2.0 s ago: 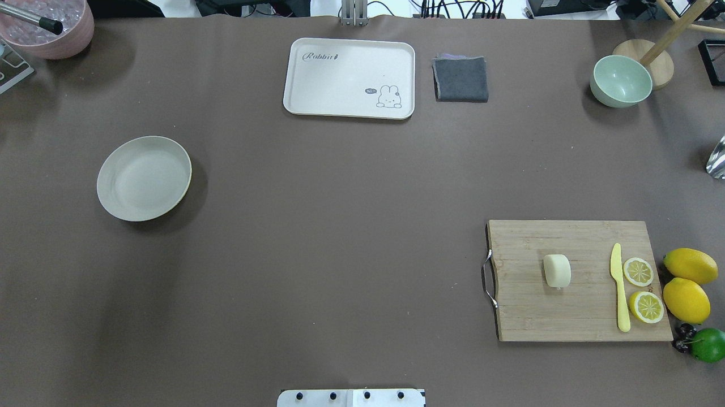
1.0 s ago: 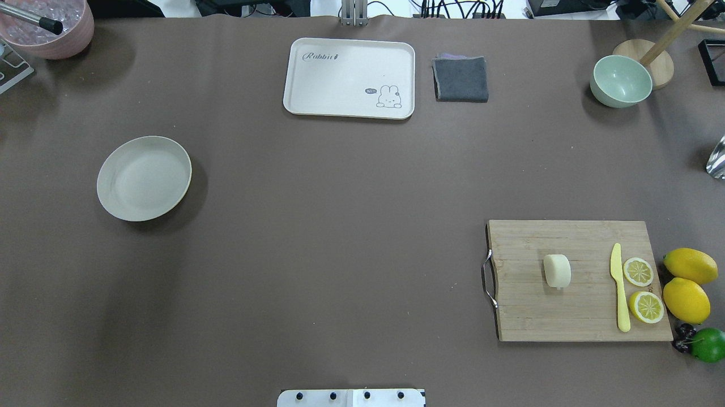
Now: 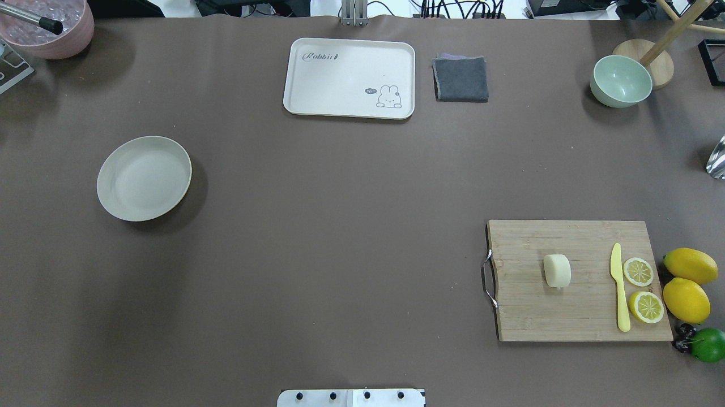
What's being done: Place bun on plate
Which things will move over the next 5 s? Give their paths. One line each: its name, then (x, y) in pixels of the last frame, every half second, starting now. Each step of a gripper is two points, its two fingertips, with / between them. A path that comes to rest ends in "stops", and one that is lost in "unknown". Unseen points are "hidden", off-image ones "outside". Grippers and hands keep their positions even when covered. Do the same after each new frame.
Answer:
round cream plate: (144, 177) (144, 177) (144, 177) (144, 177) (144, 177) (144, 177) (144, 177) (150, 178) (160, 173) (224, 155) (300, 177)
robot's left gripper: outside outside outside outside (25, 141)/(62, 144) (81, 163)/(113, 164) (95, 176)/(119, 176) (108, 178)/(113, 178) (129, 164)/(130, 164) (183, 157)/(184, 157) (256, 179)/(257, 179)
robot's right gripper: outside outside outside outside (647, 173)/(689, 177) (628, 176)/(670, 180) stops

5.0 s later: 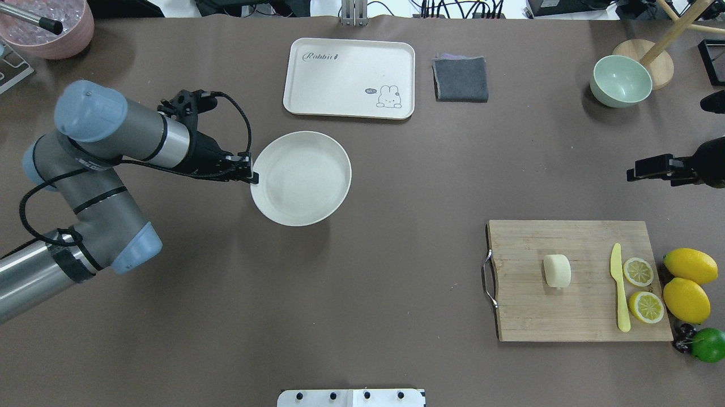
round cream plate: (300, 177) (343, 210) (353, 226) stops
robot's left gripper: (256, 179)/(257, 179) (299, 209)/(300, 209) (308, 222)/(309, 222) (297, 215)/(318, 215) (241, 166)/(281, 164) (86, 92)/(131, 99) outside outside outside outside outside
robot's right gripper: (630, 176)/(672, 181) (630, 176)/(672, 181) (630, 176)/(672, 180) (628, 177)/(670, 182) (599, 188)/(641, 195) (562, 217)/(604, 225) (547, 236)/(589, 242) (540, 246)/(582, 252) (530, 269)/(573, 271) (536, 272)/(568, 273) (544, 268)/(556, 269)

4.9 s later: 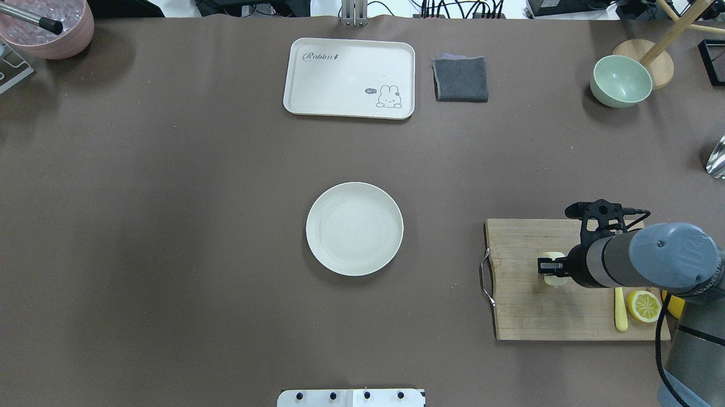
small white bun: (554, 268) (520, 256) (449, 236) (392, 220) hidden hidden hidden (362, 219) stops
robot's right gripper: (541, 269)/(561, 270) (521, 261)/(528, 261) (447, 237)/(451, 237) (379, 216)/(384, 217) (342, 212)/(362, 216) (330, 206)/(372, 213) (340, 177)/(384, 186) (393, 133)/(439, 141) (478, 95)/(525, 99) (603, 97)/(652, 99) outside

